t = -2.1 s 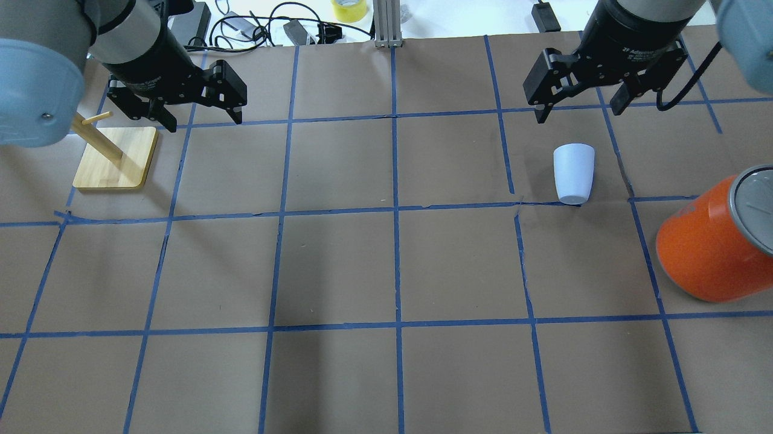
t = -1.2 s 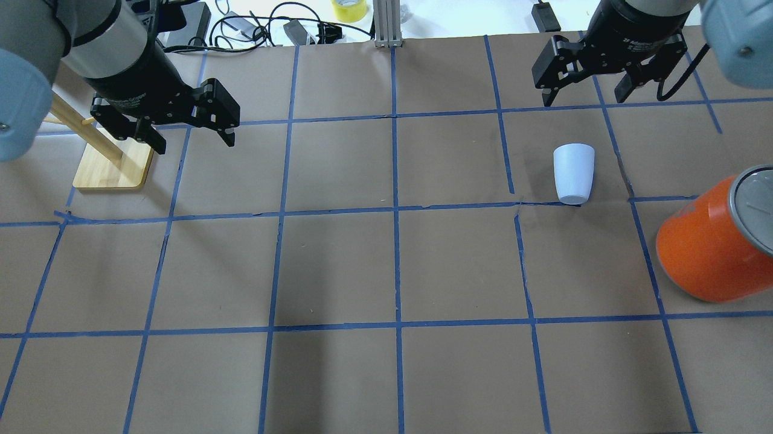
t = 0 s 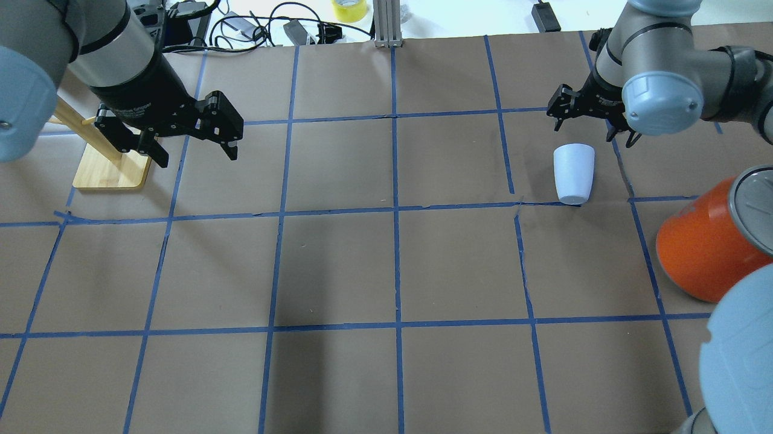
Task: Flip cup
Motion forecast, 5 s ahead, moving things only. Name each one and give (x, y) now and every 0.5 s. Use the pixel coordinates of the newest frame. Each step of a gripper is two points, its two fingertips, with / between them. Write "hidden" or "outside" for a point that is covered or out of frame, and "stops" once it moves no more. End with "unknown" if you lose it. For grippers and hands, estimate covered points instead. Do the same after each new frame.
pale blue cup: (574, 174) (574, 174) (574, 174) (574, 174) (574, 174) (574, 174) (574, 174) (574, 174) (576, 172) (557, 165) (499, 172)
robot's left gripper: (170, 162)/(233, 155) (169, 165)/(232, 158) (168, 165)/(230, 157) (168, 165)/(230, 157) (166, 165)/(228, 157) (161, 165)/(223, 157) (156, 164)/(218, 155) (150, 162)/(212, 153) (145, 162)/(207, 152) (144, 162)/(206, 152) (138, 160)/(200, 150)
robot's right gripper: (559, 127)/(606, 137) (555, 142)/(600, 152) (557, 151)/(600, 159) (554, 156)/(597, 163) (552, 163)/(595, 168) (553, 163)/(592, 166) (553, 161)/(593, 164) (556, 162)/(588, 164) (563, 162)/(577, 162) (548, 154)/(561, 153) (484, 159)/(497, 155)

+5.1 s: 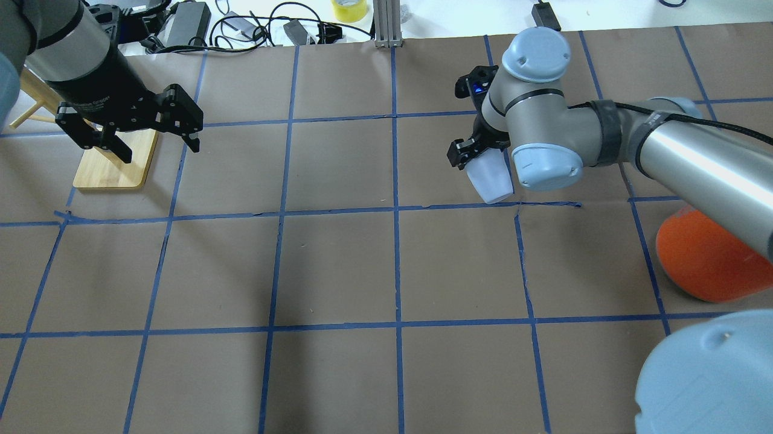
pale blue cup: (487, 174) (447, 188) hidden hidden hidden hidden (370, 203) stops
robot's left gripper: (133, 158)/(196, 148) (120, 152)/(182, 142) (117, 151)/(180, 141) (116, 148)/(178, 139) (93, 151)/(156, 139) (87, 154)/(149, 141) (86, 154)/(149, 141) (87, 153)/(150, 139) (89, 152)/(151, 139) (89, 151)/(151, 138) (103, 153)/(164, 141)
robot's right gripper: (471, 162)/(483, 158) (429, 180)/(439, 173) (398, 192)/(406, 181) (374, 199)/(376, 187) (360, 206)/(359, 194) (358, 211)/(357, 198) (354, 214)/(353, 202) (353, 217)/(352, 199) (356, 219)/(354, 181) (366, 197)/(369, 156) (398, 158)/(416, 119)

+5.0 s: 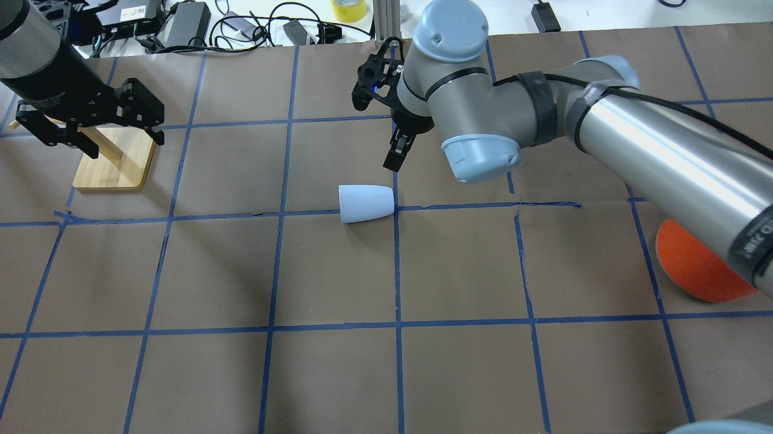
pale blue cup: (366, 203) (366, 203) (366, 203) (366, 203) (366, 203) (366, 203) (367, 202) (351, 197) (319, 175) (282, 140) (245, 123)
robot's left gripper: (100, 153)/(161, 141) (172, 153)/(227, 144) (242, 166)/(287, 155) (291, 179)/(330, 169) (315, 191)/(351, 180) (327, 198)/(363, 185) (339, 200)/(368, 189) (349, 178)/(357, 173) (334, 165)/(337, 163) (296, 122)/(299, 122) (262, 104)/(264, 105)
robot's right gripper: (394, 161)/(411, 121) (454, 143)/(481, 106) (490, 122)/(535, 91) (523, 106)/(586, 93) (543, 108)/(614, 98) (550, 108)/(621, 97) (546, 94)/(614, 84) stops

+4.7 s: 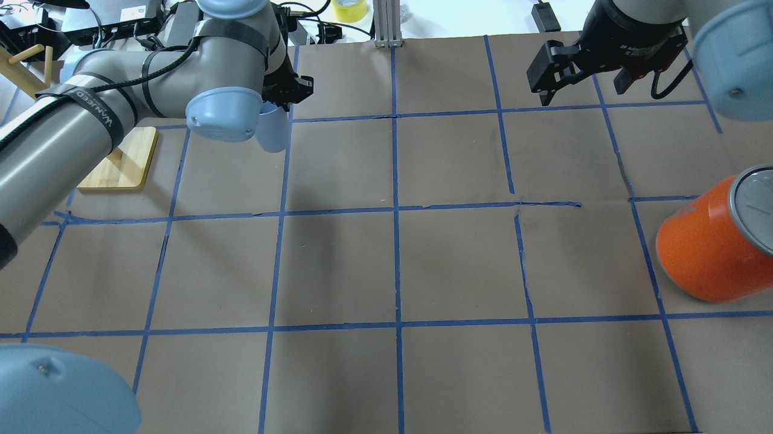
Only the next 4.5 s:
pale blue cup: (268, 124) (238, 124) (235, 133) (233, 142) (231, 148) stops
robot's left gripper: (282, 106)/(285, 106) (245, 110)/(248, 110) (237, 124)/(240, 125) (243, 129)/(246, 129) (243, 130)/(246, 130) (219, 124)/(254, 129) (178, 109)/(230, 113) (164, 126)/(223, 123) (159, 139)/(220, 133) (157, 153)/(220, 146)

